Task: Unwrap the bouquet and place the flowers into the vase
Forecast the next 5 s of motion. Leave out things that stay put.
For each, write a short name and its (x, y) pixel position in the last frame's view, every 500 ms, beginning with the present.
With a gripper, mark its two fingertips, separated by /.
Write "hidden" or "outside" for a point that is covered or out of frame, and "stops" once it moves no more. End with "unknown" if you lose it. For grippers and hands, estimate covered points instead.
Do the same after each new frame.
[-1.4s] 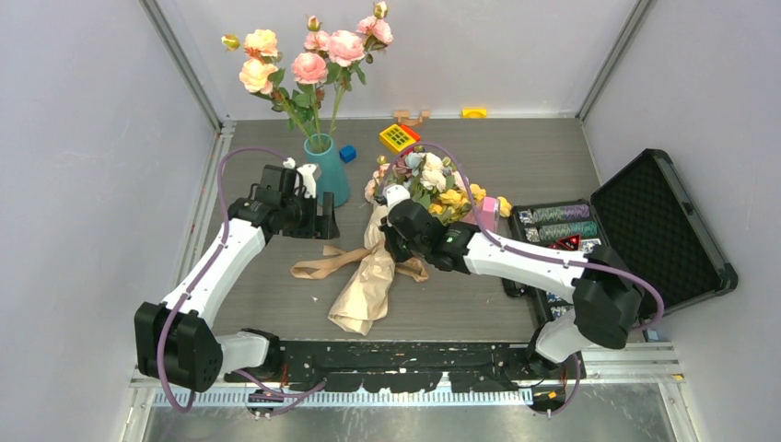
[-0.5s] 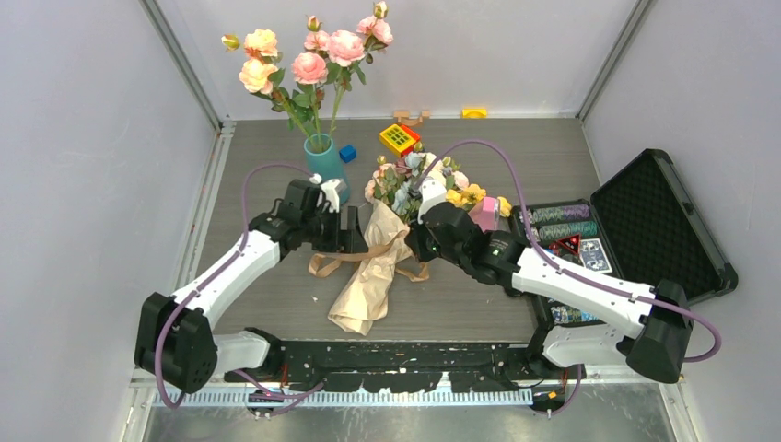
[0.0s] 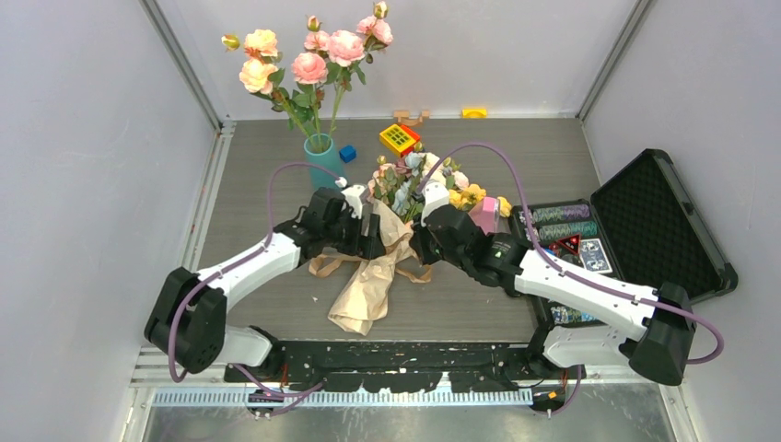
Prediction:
robot's left gripper: (360, 244)/(384, 250) (374, 243)/(391, 250) (377, 250)/(393, 259) (376, 252)/(384, 256) (368, 252)/(386, 259) (375, 248)/(388, 255) (377, 244)/(380, 245) (366, 242)/(367, 242) (338, 222)/(339, 222) (282, 222)/(282, 222) (252, 232)/(266, 224)
robot's right gripper: (412, 242)/(412, 242) (413, 242)/(413, 241) (413, 241)/(413, 241) (416, 239)/(416, 239) (429, 234)/(429, 234) (429, 236)/(430, 235) (430, 237)/(430, 237) (446, 235)/(446, 235) (466, 229)/(466, 229) (488, 242)/(488, 242) (499, 258)/(506, 259)

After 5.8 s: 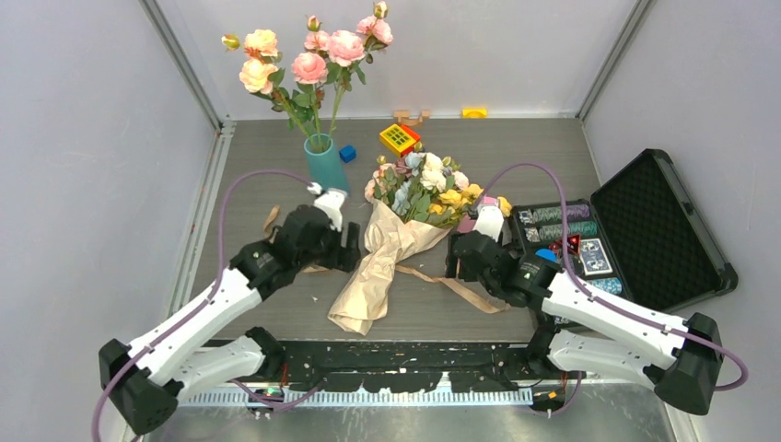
robot's left gripper: (333, 244)/(360, 253) (390, 304)/(402, 324) (386, 311)/(394, 327) (387, 310)/(392, 318) (381, 304)/(387, 313) (390, 305)/(390, 306) (393, 278)/(393, 278) (369, 268)/(369, 268) (336, 267)/(338, 267) (325, 251)/(358, 257) (400, 251)/(426, 281)
robot's right gripper: (449, 259)/(476, 259) (452, 256)/(474, 259) (453, 256)/(476, 259) (454, 256)/(475, 259) (454, 256)/(476, 258) (455, 255)/(476, 257) (455, 255)/(475, 258) (453, 258)/(473, 260) (439, 260)/(459, 262) (437, 259)/(456, 261) (447, 249)/(468, 252)

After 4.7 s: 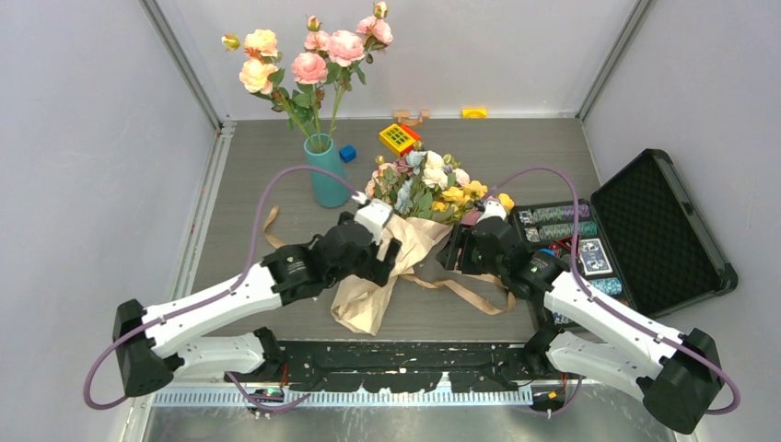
tan and orange wrapping paper: (378, 264) (379, 264) (379, 264) (371, 267) (362, 269) (356, 269) (354, 269) (353, 269) (353, 269) (366, 275) (373, 272)
robot's left gripper: (364, 245)/(394, 263) (408, 248)/(433, 279) (399, 241)/(417, 261) (372, 231)/(373, 232) (325, 240)/(325, 240) (303, 248)/(304, 248) (288, 256)/(296, 252) (280, 256)/(284, 253) (281, 256)/(282, 256) (273, 256)/(273, 256) (270, 255)/(270, 255)
robot's right gripper: (438, 256)/(458, 258) (461, 243)/(483, 248) (476, 240)/(497, 246) (456, 248)/(477, 251) (412, 255)/(433, 254) (407, 260)/(429, 262) (406, 266)/(427, 270) (403, 266)/(420, 269) (415, 268)/(415, 268) (462, 270)/(462, 270) (496, 276)/(496, 277)

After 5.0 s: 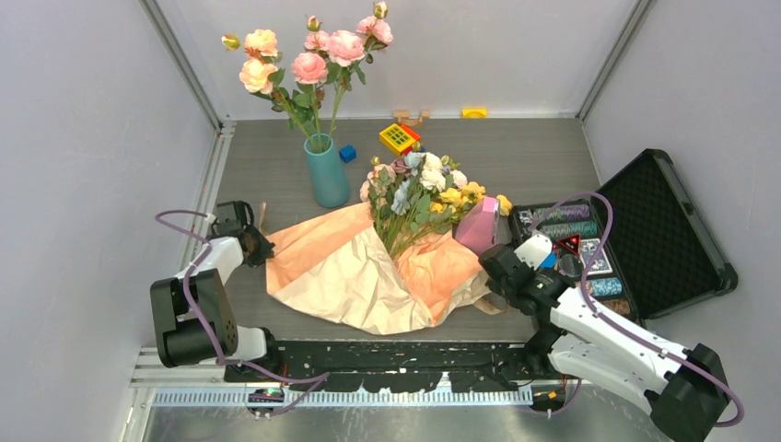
robot's left gripper: (270, 255)/(270, 255) (261, 253)/(276, 239) (289, 234)/(311, 221) (305, 251)/(320, 243) (314, 231)/(322, 227) (318, 222)/(324, 218) (305, 225)/(325, 215) (254, 259)/(280, 236) (250, 279)/(274, 254) (280, 264)/(280, 263) (282, 251)/(283, 251)
robot's right gripper: (497, 278)/(497, 278) (497, 266)/(518, 278) (436, 251)/(457, 253) (421, 262)/(435, 264) (426, 254)/(438, 257) (426, 243)/(440, 247) (414, 241)/(438, 240) (386, 254)/(407, 248) (368, 248)/(385, 239) (372, 250)/(374, 249) (377, 241)/(377, 241)

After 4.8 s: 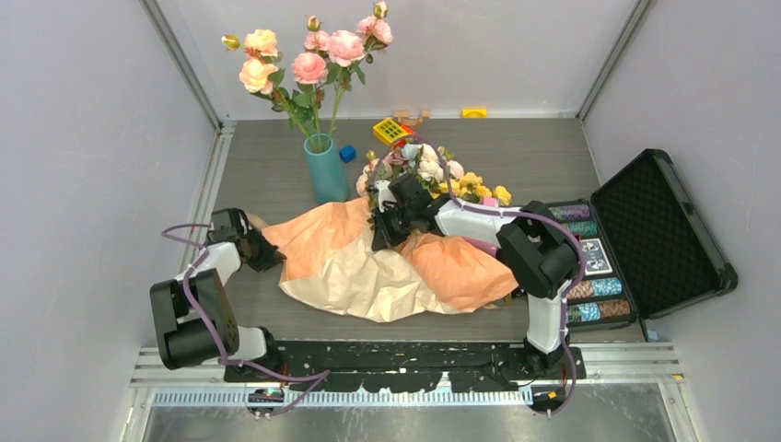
tan and orange wrapping paper: (382, 263) (386, 261) (382, 270) (372, 279) (370, 289) stops
robot's left gripper: (283, 257)/(283, 257) (280, 246)/(281, 244) (253, 251)/(274, 228) (253, 252)/(277, 230) (276, 260)/(307, 246) (280, 267)/(311, 254) (287, 270)/(318, 258) (295, 274)/(324, 263) (319, 293)/(347, 284) (313, 314)/(341, 302) (315, 306)/(344, 296)
robot's right gripper: (374, 248)/(374, 248) (380, 237)/(380, 237) (357, 287)/(357, 287) (348, 355)/(349, 354) (331, 396)/(337, 372) (361, 313)/(379, 298) (367, 355)/(376, 346) (367, 362)/(378, 348) (402, 326)/(419, 317) (440, 307)/(464, 307) (454, 301)/(481, 306)

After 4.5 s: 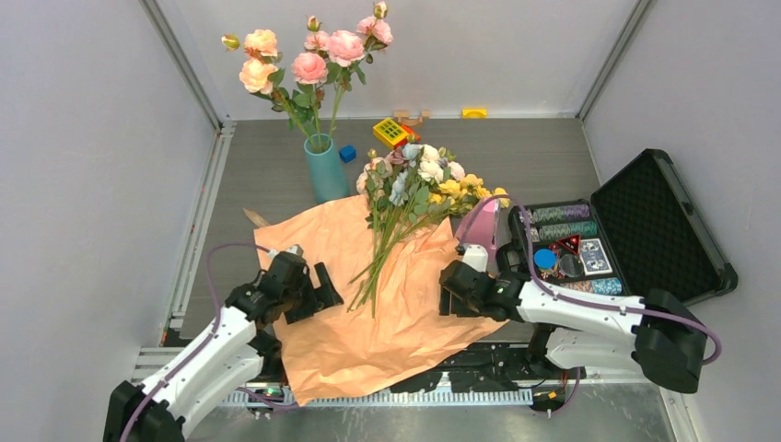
yellow flower stem: (449, 209) (449, 209) (449, 209) (449, 209) (449, 209) (449, 209) (447, 207) (446, 202) (450, 188) (460, 161) (390, 148)
robot's left gripper: (313, 313)/(341, 301) (316, 304)/(345, 294) (341, 271)/(363, 271) (337, 243)/(362, 247) (327, 242)/(352, 249) (326, 244)/(351, 251) (326, 244)/(351, 251) (326, 244)/(351, 250) (323, 243)/(348, 249) (321, 236)/(346, 241) (350, 205)/(370, 204)
robot's right gripper: (441, 306)/(465, 307) (454, 301)/(481, 306) (439, 273)/(464, 278) (414, 234)/(432, 243) (410, 226)/(424, 236) (412, 221)/(422, 230) (409, 226)/(413, 230) (412, 225)/(415, 227) (421, 214)/(423, 216) (434, 197)/(436, 199) (387, 199)/(389, 199)

